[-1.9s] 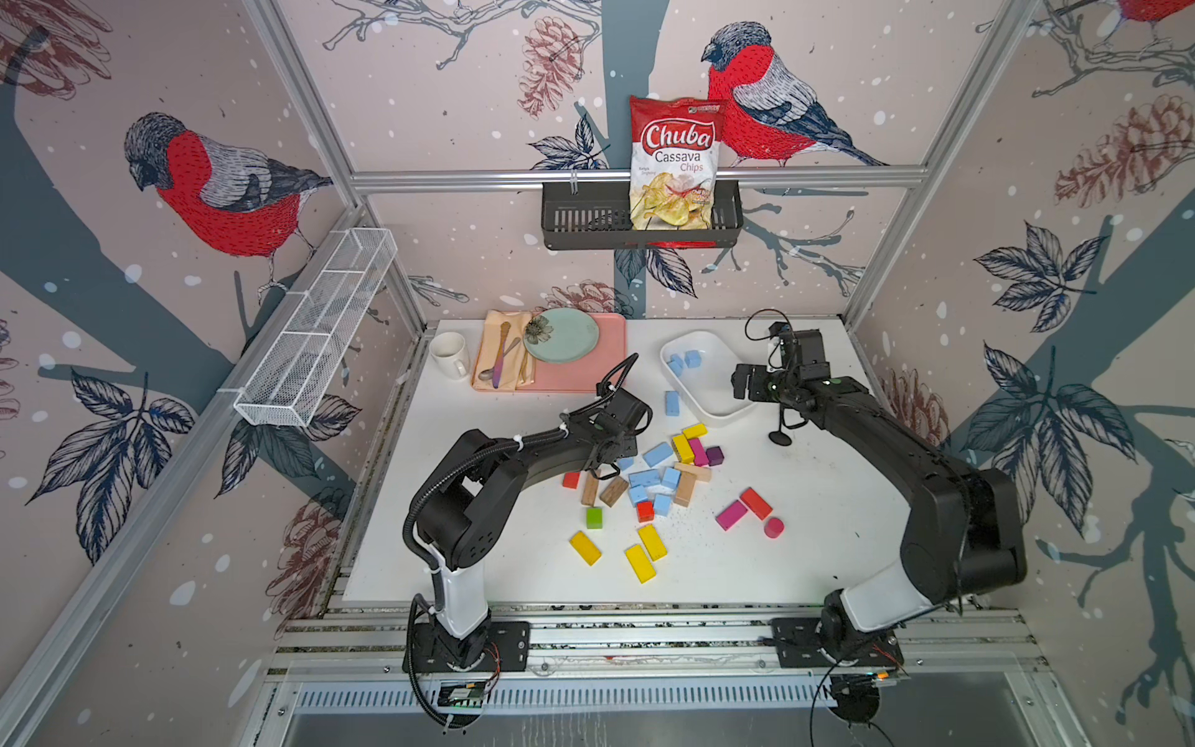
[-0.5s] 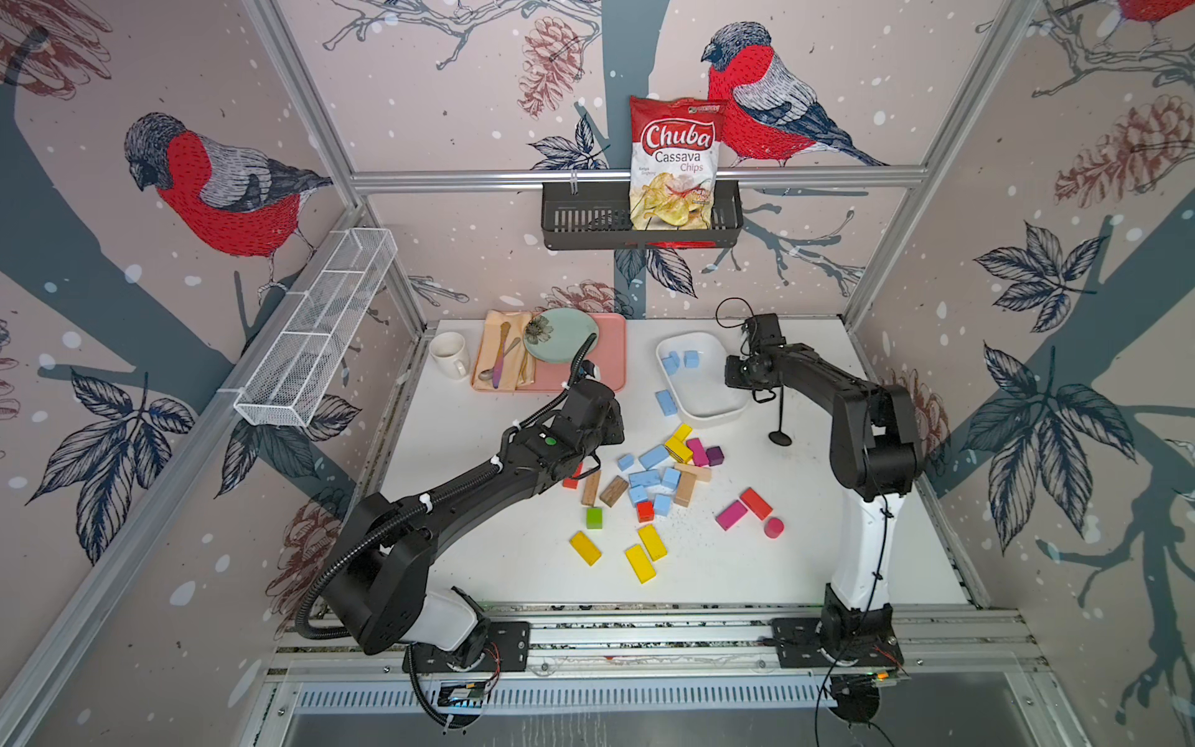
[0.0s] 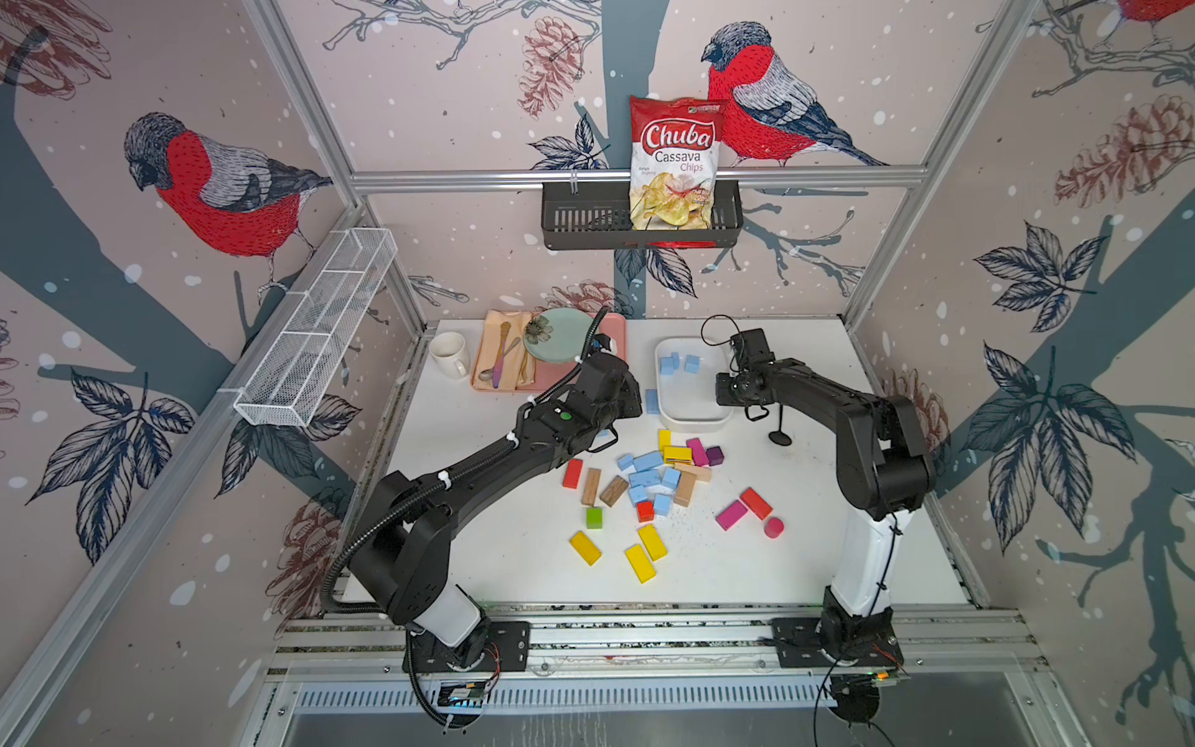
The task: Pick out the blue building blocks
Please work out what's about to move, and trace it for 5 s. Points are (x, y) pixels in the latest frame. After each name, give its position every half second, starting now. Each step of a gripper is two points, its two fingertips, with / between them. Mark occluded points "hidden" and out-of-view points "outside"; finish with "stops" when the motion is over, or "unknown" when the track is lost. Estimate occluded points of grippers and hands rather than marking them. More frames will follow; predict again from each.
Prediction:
robot's left gripper: (623, 387)/(637, 385) (666, 352)/(679, 351) (701, 342)/(714, 342) (703, 358)/(715, 358) (704, 362)/(716, 362) (697, 356)/(726, 355) (657, 335)/(698, 338) (575, 371)/(621, 379) (577, 396)/(621, 414) (585, 400)/(627, 421) (590, 403)/(631, 424)
robot's right gripper: (723, 394)/(729, 395) (727, 355)/(755, 360) (748, 375)/(789, 386) (755, 388)/(796, 399) (755, 396)/(798, 408) (751, 402)/(793, 413) (715, 387)/(757, 392) (674, 379)/(713, 388) (670, 369)/(706, 384) (671, 359)/(704, 376) (671, 344)/(702, 362)

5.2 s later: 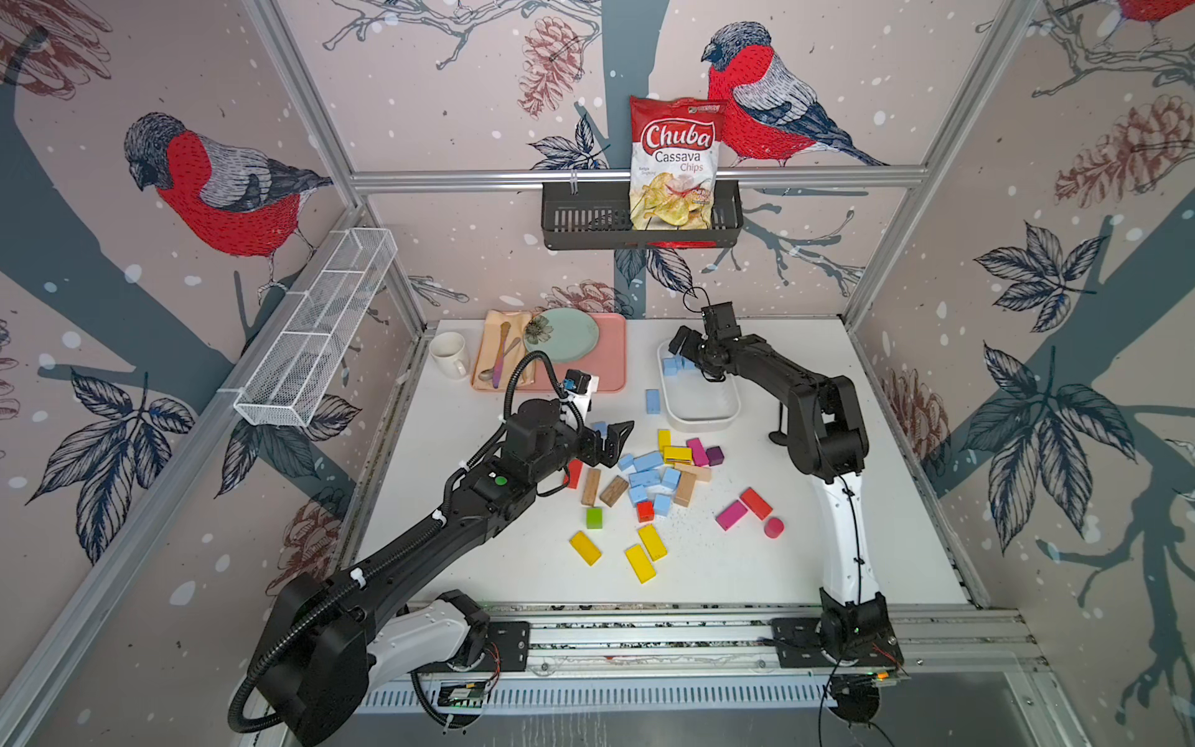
robot's left gripper: (591, 404)/(632, 424) (584, 404)/(627, 417) (581, 410)/(623, 418) (603, 416)/(639, 427) (620, 440)/(645, 456) (621, 454)/(641, 468) (621, 459)/(632, 467) (623, 460)/(629, 463) (637, 419)/(643, 422) (670, 372)/(677, 373) (689, 367)/(695, 368)
robot's right gripper: (669, 344)/(701, 362) (666, 322)/(698, 340) (683, 327)/(721, 338) (706, 373)/(748, 380) (713, 389)/(756, 395) (713, 393)/(756, 398) (712, 395)/(754, 401) (711, 396)/(753, 402) (713, 395)/(756, 401) (739, 390)/(782, 401) (753, 393)/(796, 407)

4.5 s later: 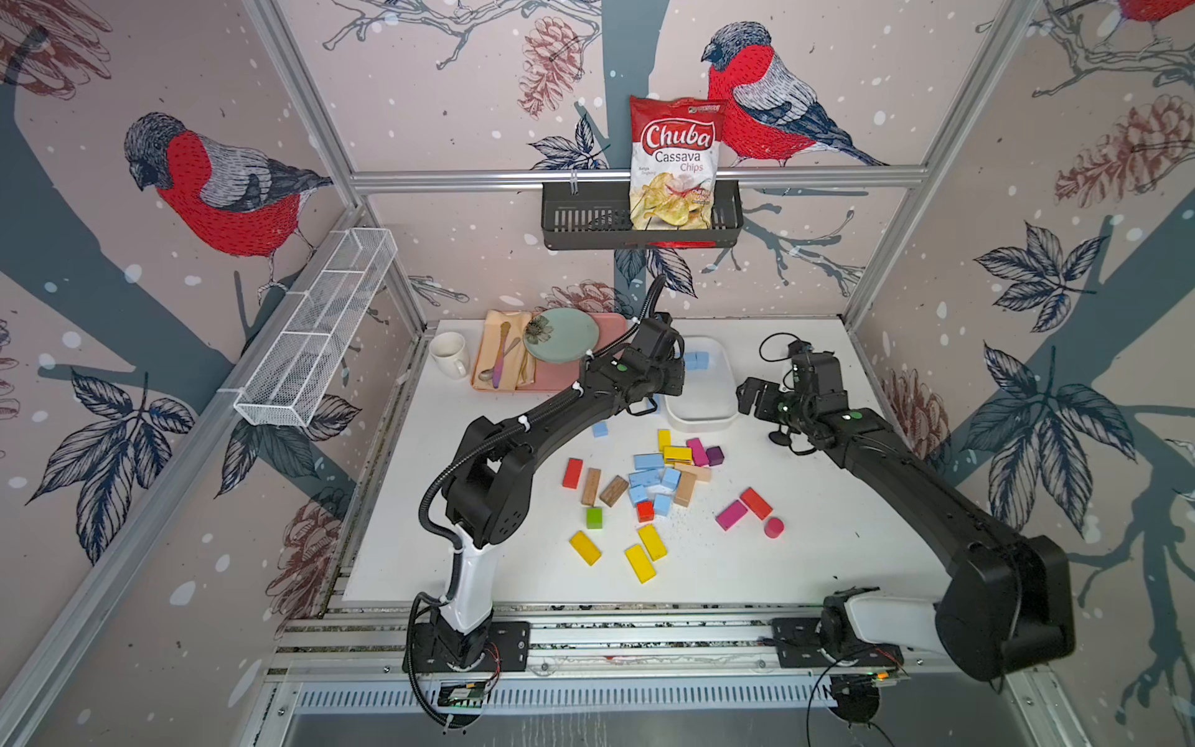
robot's left gripper: (670, 372)/(677, 373) (689, 367)/(695, 368) (677, 378)/(683, 378) (676, 383)/(683, 383) (677, 379)/(692, 380) (650, 333)/(684, 332) (588, 376)/(631, 380) (600, 398)/(636, 418) (605, 404)/(640, 425) stops
robot's right gripper: (739, 390)/(782, 401) (753, 393)/(796, 407) (755, 395)/(797, 409) (759, 396)/(800, 410) (758, 397)/(799, 412) (727, 382)/(768, 390) (675, 382)/(711, 380) (673, 381)/(696, 379) (673, 380)/(691, 379) (673, 381)/(685, 380) (673, 381)/(680, 380)

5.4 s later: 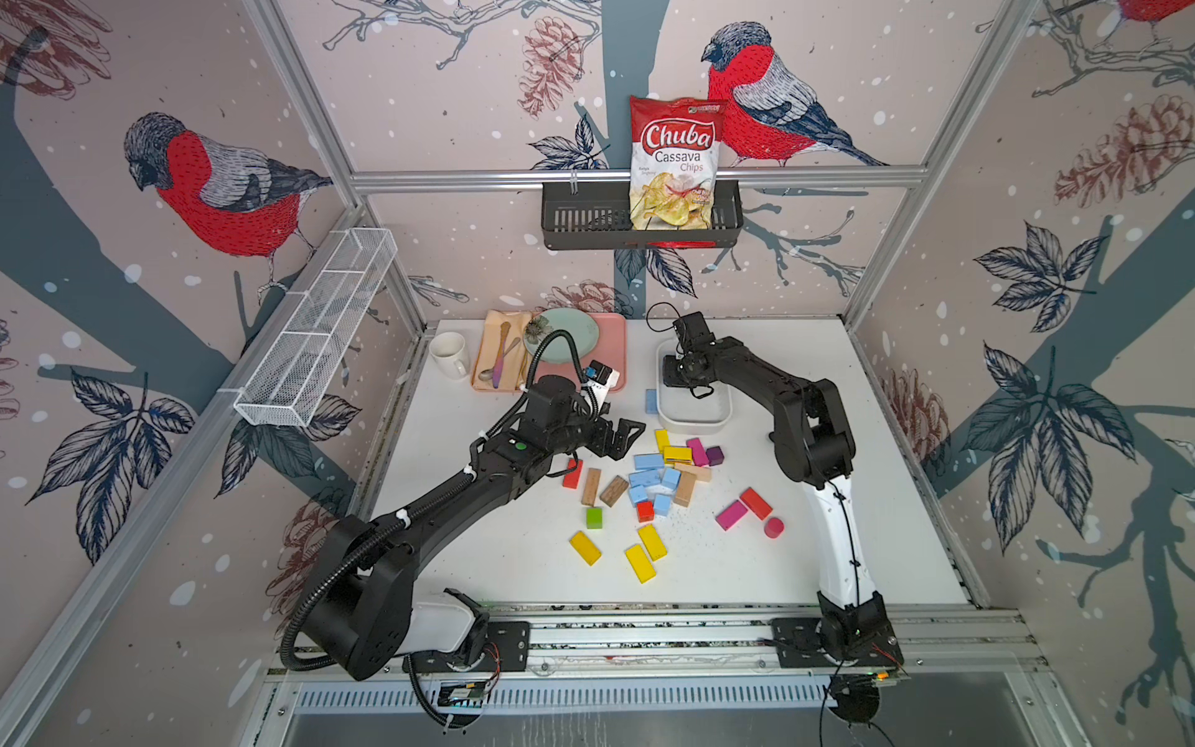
light blue cube: hidden hidden hidden (599, 430) (599, 430) hidden hidden hidden hidden (640, 415) (640, 413)
robot's left gripper: (610, 407)/(644, 427) (609, 409)/(643, 430) (596, 404)/(634, 419) (585, 398)/(622, 403) (591, 412)/(624, 414) (588, 427)/(616, 427) (591, 430)/(610, 431) (594, 430)/(607, 430) (612, 418)/(625, 417) (638, 412)/(649, 413) (640, 410)/(650, 412)
robot's right gripper: (667, 378)/(674, 379) (660, 375)/(672, 377) (658, 359)/(678, 362) (672, 339)/(709, 344) (699, 365)/(742, 370) (708, 376)/(751, 381) (706, 377)/(749, 382) (704, 379)/(747, 383) (688, 384)/(729, 389) (652, 397)/(687, 401) (643, 400)/(666, 404)

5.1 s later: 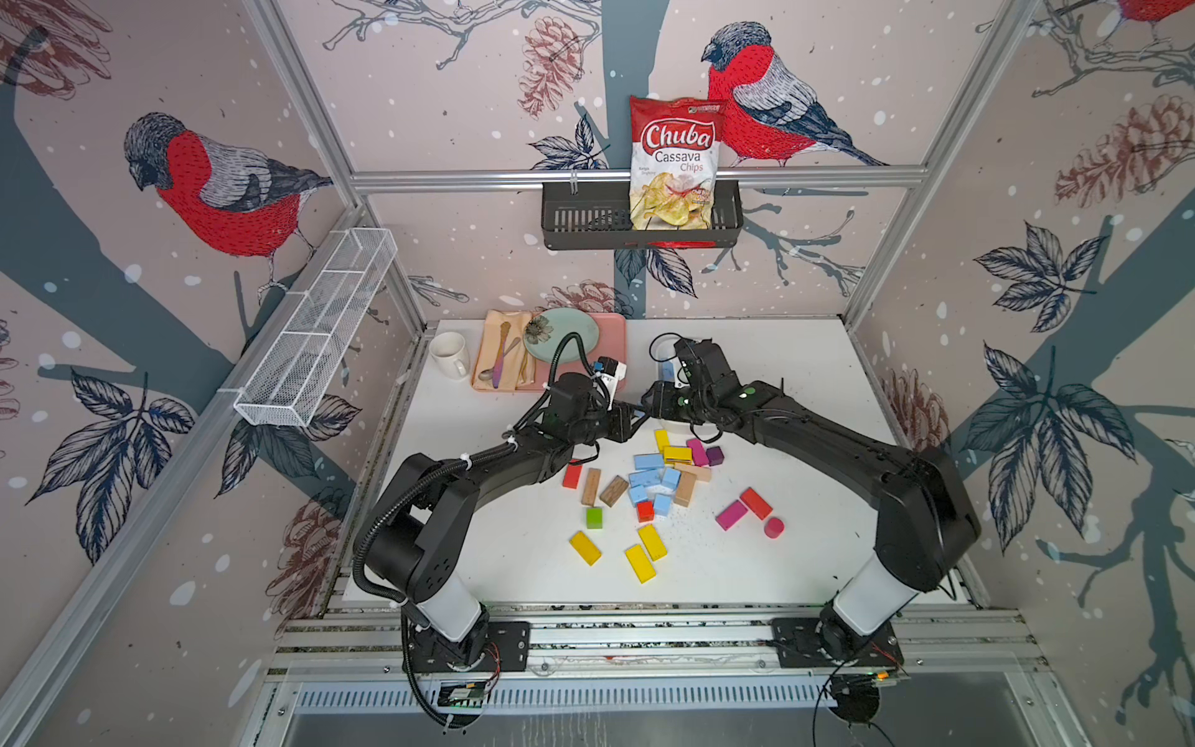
light blue cube: (640, 413) (639, 412) (637, 411) (637, 410) (637, 409) (647, 401) (684, 377) (691, 376) (685, 379) stops
robot's left gripper: (640, 410)/(650, 413) (638, 410)/(648, 413) (636, 409)/(646, 412) (635, 407)/(645, 410) (634, 408)/(644, 411) (631, 403)/(650, 409) (622, 400)/(649, 409) (610, 397)/(645, 411) stops
robot's right gripper: (642, 400)/(662, 403) (635, 399)/(647, 402) (634, 399)/(644, 402) (635, 399)/(641, 401) (634, 398)/(640, 400) (642, 393)/(648, 395) (684, 370)/(690, 373) (689, 372)/(695, 373) (683, 376)/(689, 378) (675, 373)/(686, 376) (672, 366)/(687, 371)

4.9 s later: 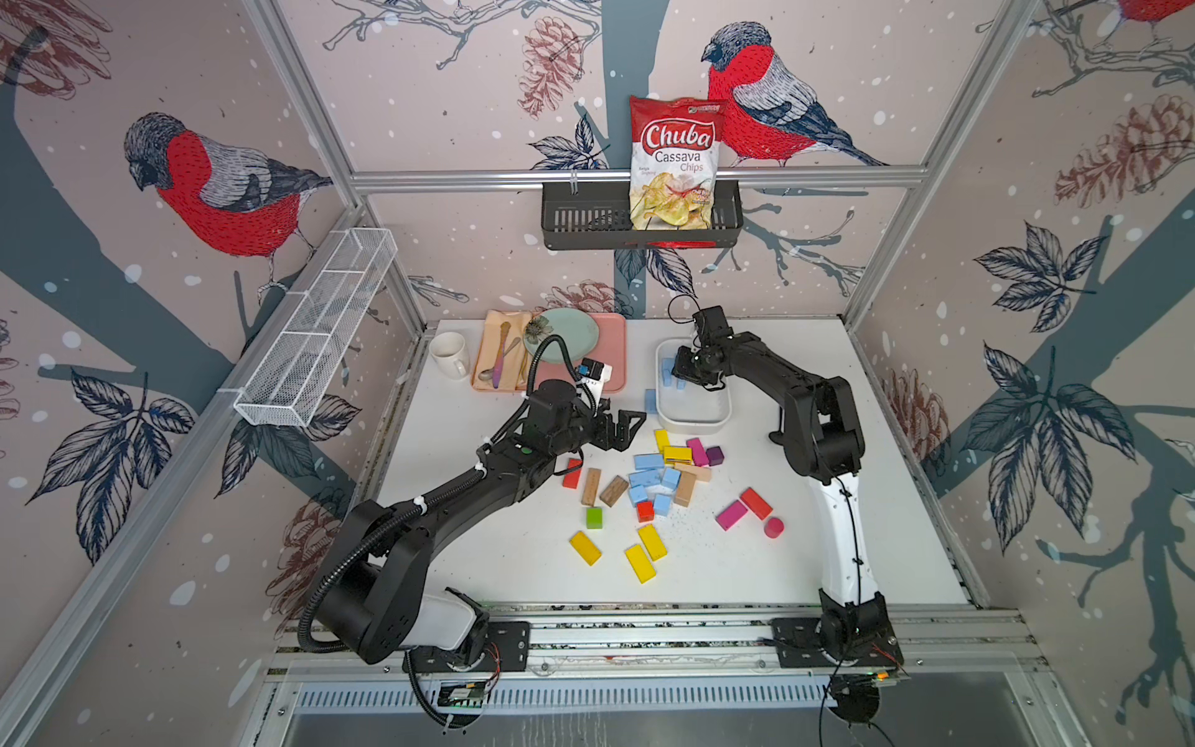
robot's right gripper: (671, 371)/(684, 375) (672, 362)/(696, 373) (663, 367)/(688, 382) (656, 365)/(680, 382) (654, 363)/(676, 380) (654, 361)/(676, 379) (651, 361)/(673, 378) (655, 349)/(678, 367) (678, 332)/(707, 348) (714, 373)/(752, 382) (721, 379)/(760, 388)

